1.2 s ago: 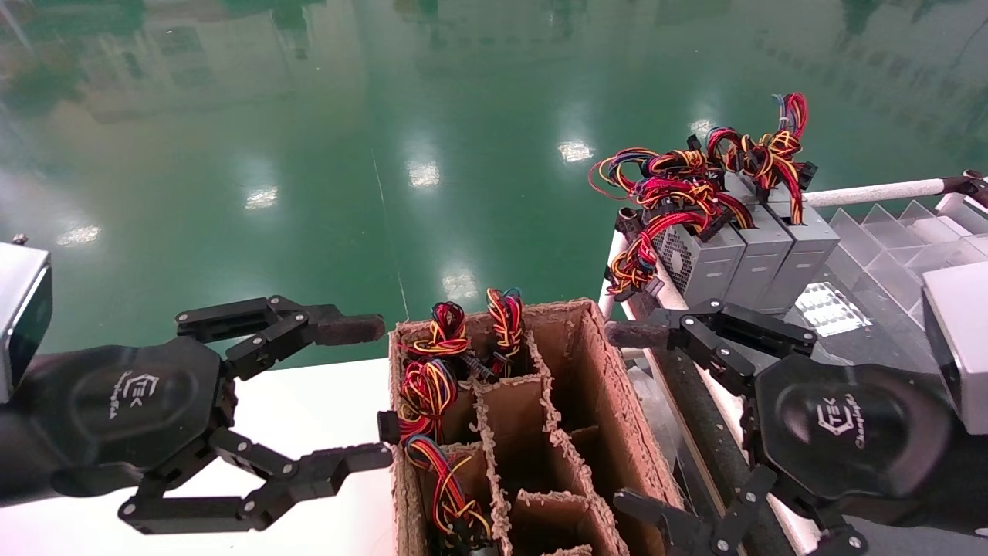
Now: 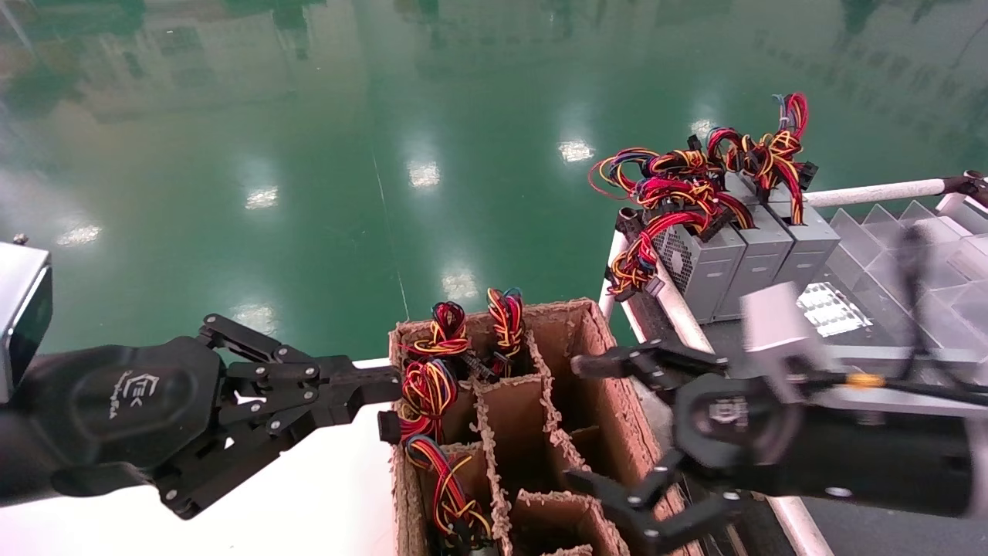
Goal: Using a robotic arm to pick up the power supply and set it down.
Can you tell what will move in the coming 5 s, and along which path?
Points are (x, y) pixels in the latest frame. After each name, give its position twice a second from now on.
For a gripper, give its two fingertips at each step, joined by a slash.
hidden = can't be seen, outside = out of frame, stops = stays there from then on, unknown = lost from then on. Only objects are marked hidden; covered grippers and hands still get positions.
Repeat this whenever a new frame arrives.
gray power supply with colored cables: (459, 528) (459, 528) (459, 528) (459, 528) (459, 528) (462, 528) (469, 522) (504, 460) (591, 364) (789, 304) (849, 338)
robot's left gripper: (404, 390)/(403, 377) (404, 388)/(403, 379) (402, 405)/(401, 363) (390, 443)/(389, 334) (374, 471)/(376, 317) (370, 477)/(372, 314) stops
robot's right gripper: (553, 479)/(571, 386) (468, 509)/(492, 431) (410, 529)/(438, 455) (402, 525)/(428, 460) (408, 512)/(424, 473) (417, 492)/(422, 480) (428, 459)/(429, 456) (471, 368)/(472, 365) (631, 208)/(632, 205) (859, 117)/(861, 114) (907, 183)/(909, 181)

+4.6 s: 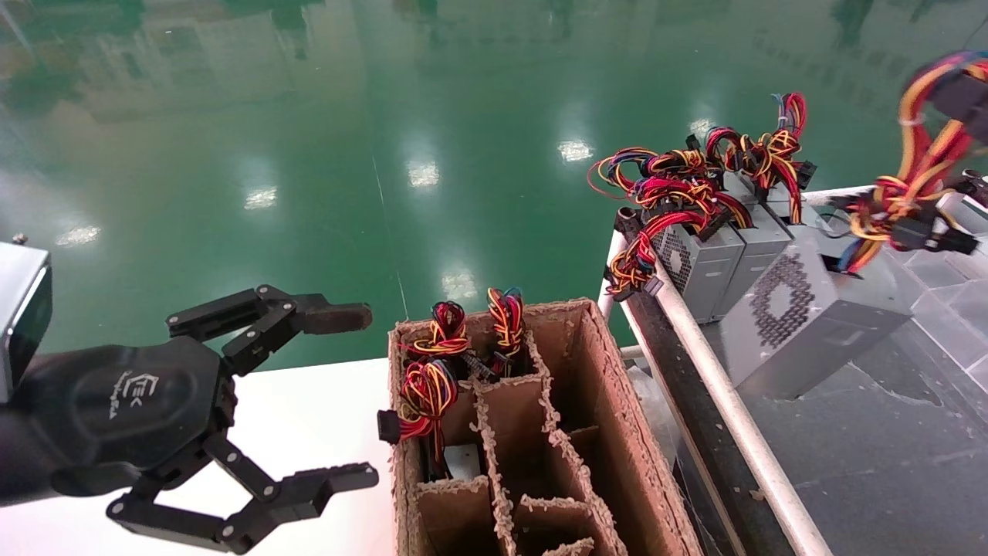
gray power supply with colored cables: (826, 295) (855, 349) (802, 330) (758, 314) (750, 306) (743, 298) (734, 291) stops
robot's right gripper: (891, 121)/(892, 119) (890, 199)/(891, 197) (799, 208)/(801, 206) (761, 160)/(764, 159) (731, 166)/(733, 164) (727, 180)/(730, 178) (718, 184)/(730, 176) (721, 174)/(748, 149) (699, 210)/(729, 165) (668, 265)/(694, 202) (634, 353)/(652, 264)

